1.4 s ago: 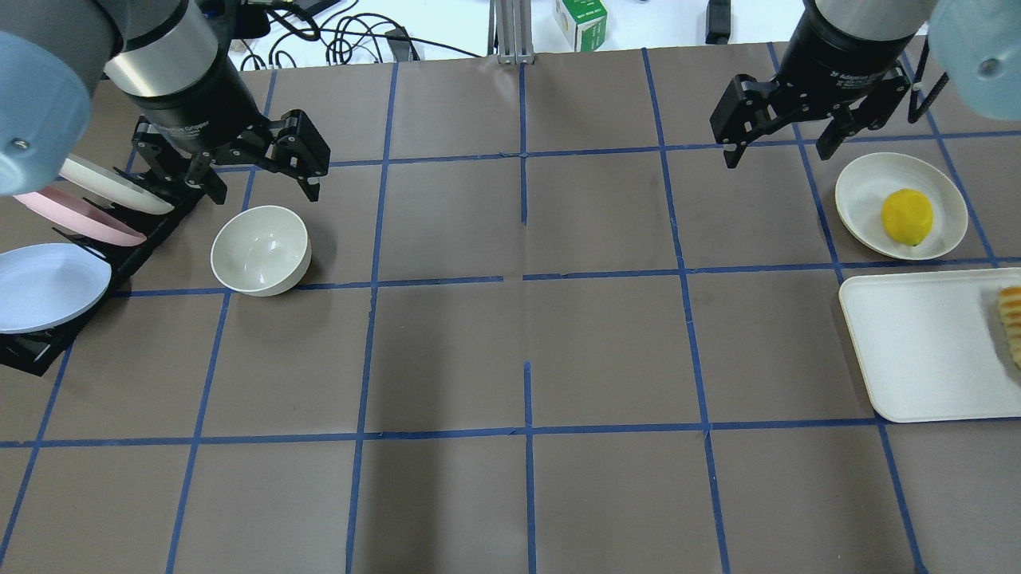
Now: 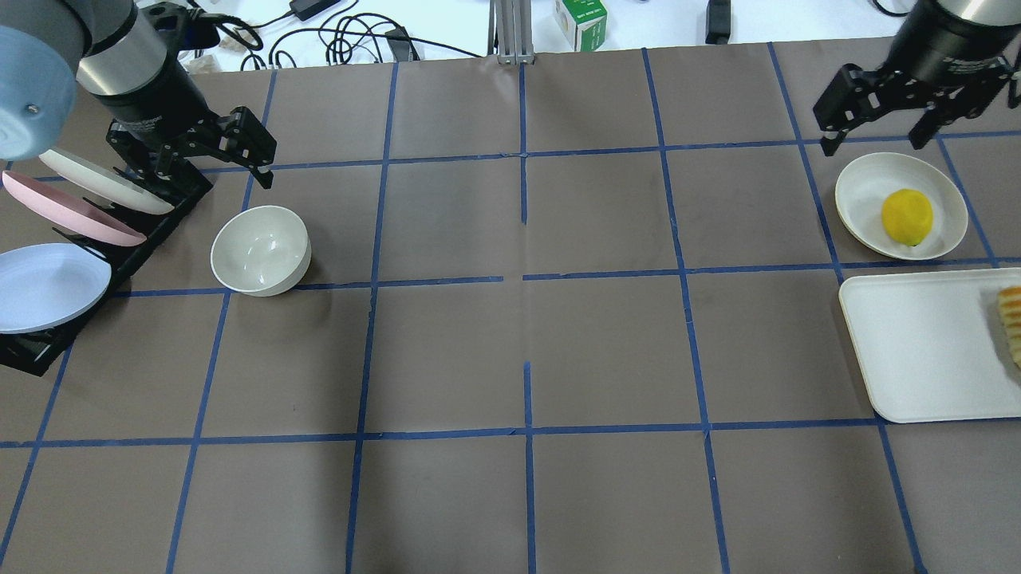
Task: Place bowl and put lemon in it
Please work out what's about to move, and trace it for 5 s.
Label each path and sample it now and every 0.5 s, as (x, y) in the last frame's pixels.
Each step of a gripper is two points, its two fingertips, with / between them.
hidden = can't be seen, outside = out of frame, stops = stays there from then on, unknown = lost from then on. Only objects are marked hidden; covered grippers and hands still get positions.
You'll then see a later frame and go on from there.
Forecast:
white bowl: (260, 250) (260, 250) (260, 250) (260, 250) (265, 249) (298, 244) (415, 239) (499, 250) (521, 254) stops
yellow lemon: (906, 217) (906, 217) (906, 217) (906, 217) (921, 209) (934, 192) (899, 167) (792, 165) (700, 176) (624, 188) (565, 222)
robot's left gripper: (194, 189)/(266, 184) (166, 218)/(224, 210) (191, 254)/(243, 251) (207, 262)/(249, 261) (226, 259)/(227, 259) (253, 250)/(253, 250) (376, 246)/(376, 246) (464, 261)/(464, 261) (478, 260)/(481, 260) (423, 238)/(469, 234) (324, 233)/(391, 234)
robot's right gripper: (830, 151)/(911, 145) (908, 176)/(972, 165) (893, 207)/(947, 193) (875, 224)/(922, 212) (884, 225)/(916, 217) (905, 200)/(940, 191) (866, 172)/(909, 165) (758, 170)/(804, 165) (660, 181)/(704, 181) (598, 191)/(640, 192) (529, 222)/(568, 224)

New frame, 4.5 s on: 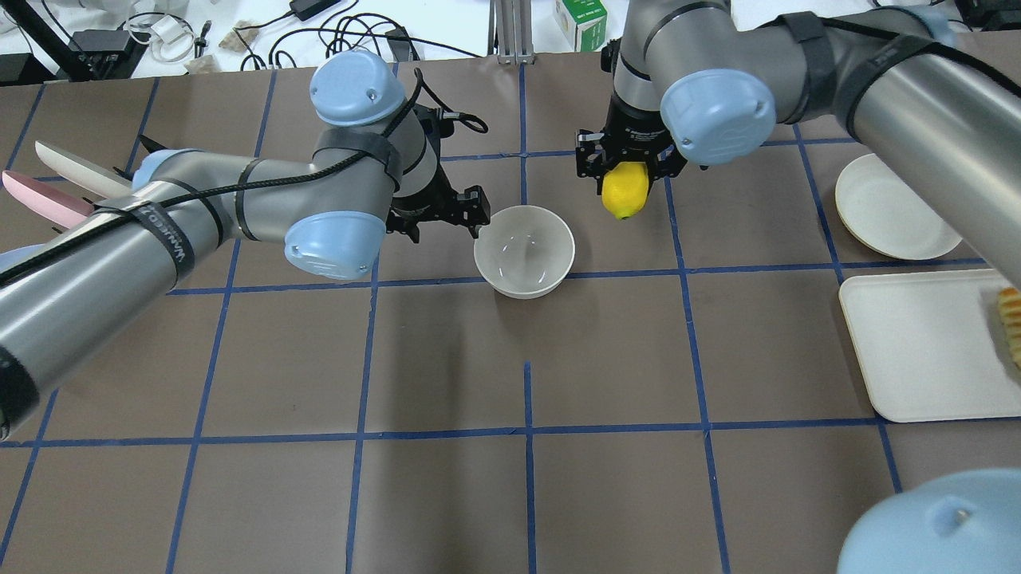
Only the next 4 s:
yellow lemon: (624, 188) (565, 222) (526, 249) (523, 258) stops
robot's left gripper: (423, 238)/(469, 234) (324, 233)/(391, 234) (257, 215)/(335, 216) (231, 205)/(312, 202) stops
robot's right gripper: (598, 191)/(640, 192) (529, 222)/(568, 224) (508, 252)/(544, 252) (502, 257)/(547, 257) (504, 242)/(568, 243) (619, 182)/(697, 186) (696, 188)/(781, 188) stops

